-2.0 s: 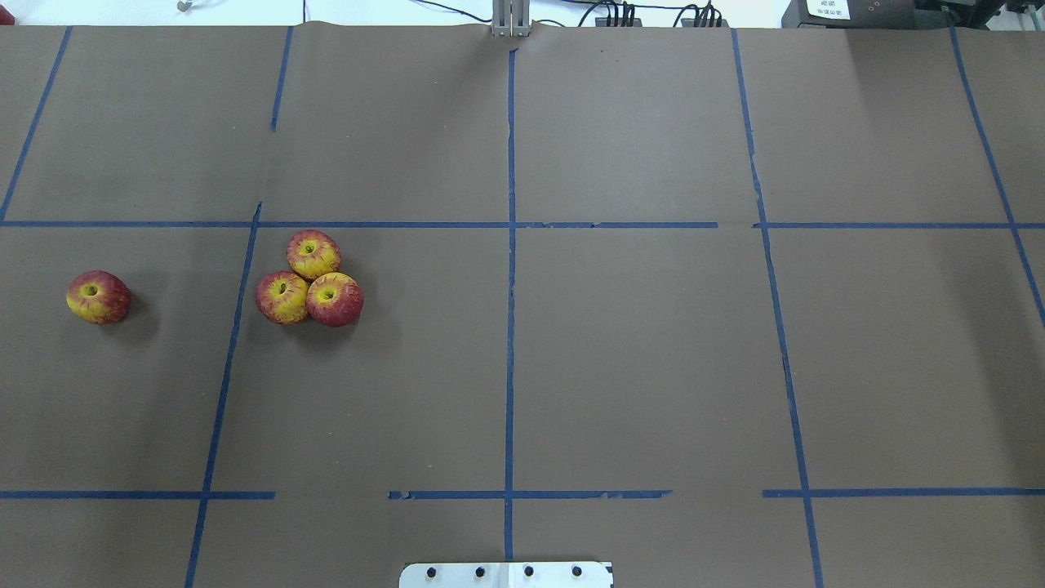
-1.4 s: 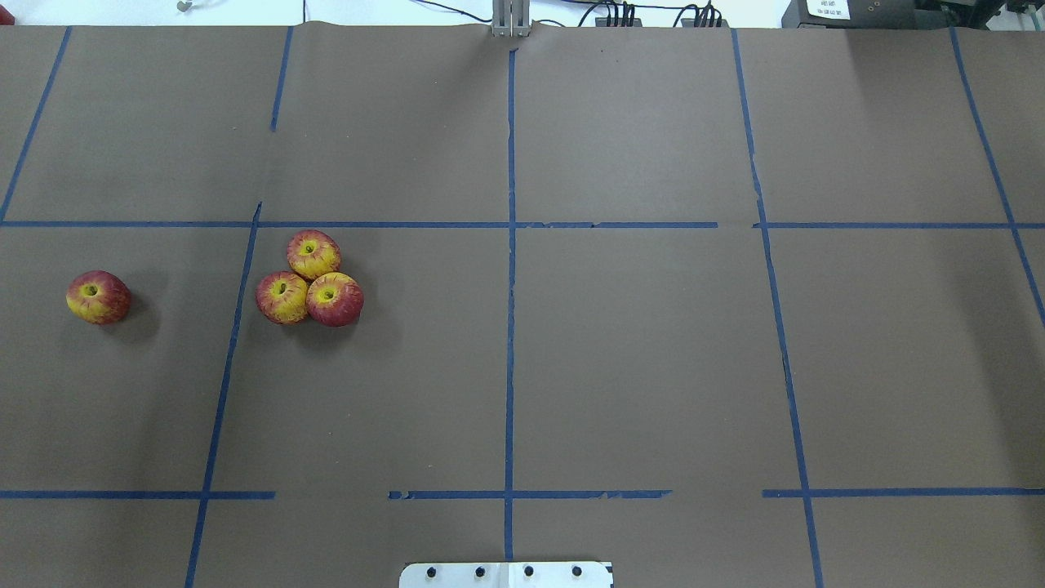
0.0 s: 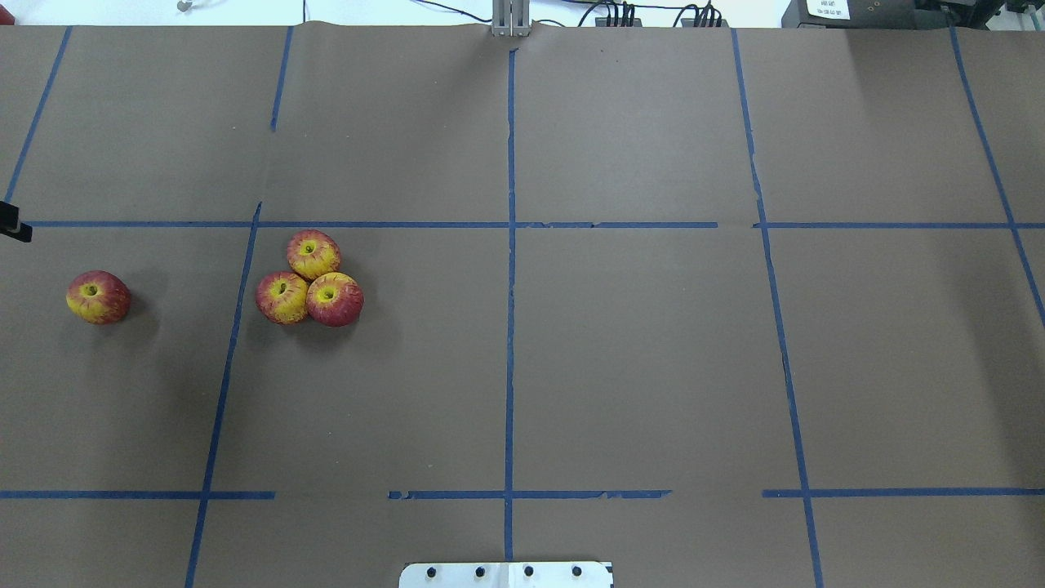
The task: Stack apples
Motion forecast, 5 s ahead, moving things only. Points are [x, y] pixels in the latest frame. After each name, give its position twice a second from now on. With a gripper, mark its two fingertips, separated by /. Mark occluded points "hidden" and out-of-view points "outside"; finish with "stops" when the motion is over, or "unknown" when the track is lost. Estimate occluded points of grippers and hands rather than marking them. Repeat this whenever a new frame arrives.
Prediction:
red-yellow apple: [98, 297] [98, 297] [98, 297] [100, 297] [122, 283] [193, 246] [274, 242] [293, 260] [297, 268] stops
robot's left gripper: outside/[51, 240] [47, 273]/[109, 264] [56, 285]/[118, 279] [65, 301]/[126, 295] [94, 293]/[142, 288] [180, 253]/[226, 240] [264, 257]/[312, 243] [275, 270]/[323, 257] [276, 275]/[324, 263] [277, 276]/[324, 264] [268, 276]/[328, 261]

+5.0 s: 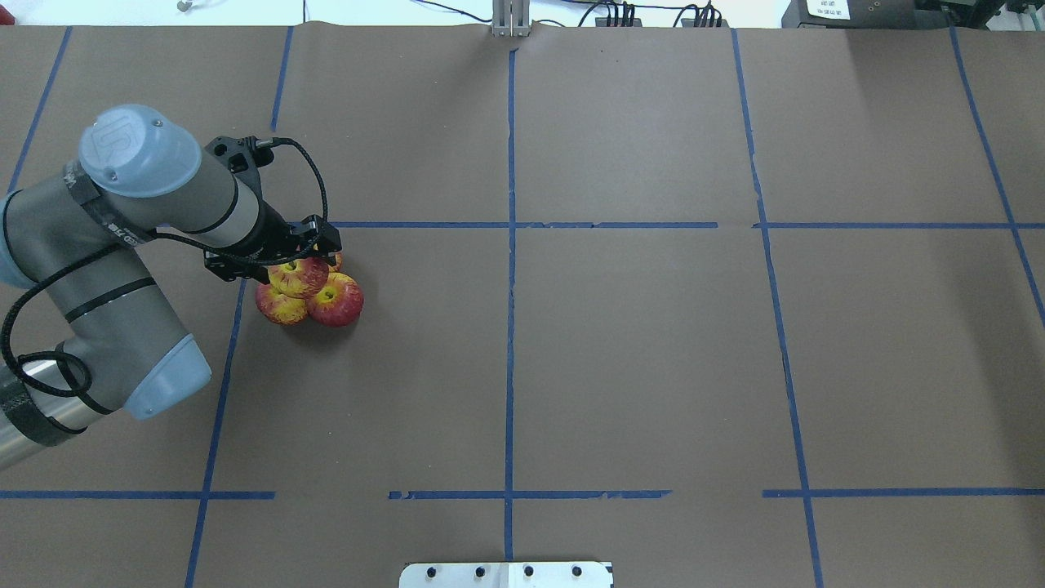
robot's left gripper: [268, 276]/[328, 261] [262, 273]/[324, 257] [213, 215]/[282, 198] [39, 177]/[113, 180] outside outside outside outside stops

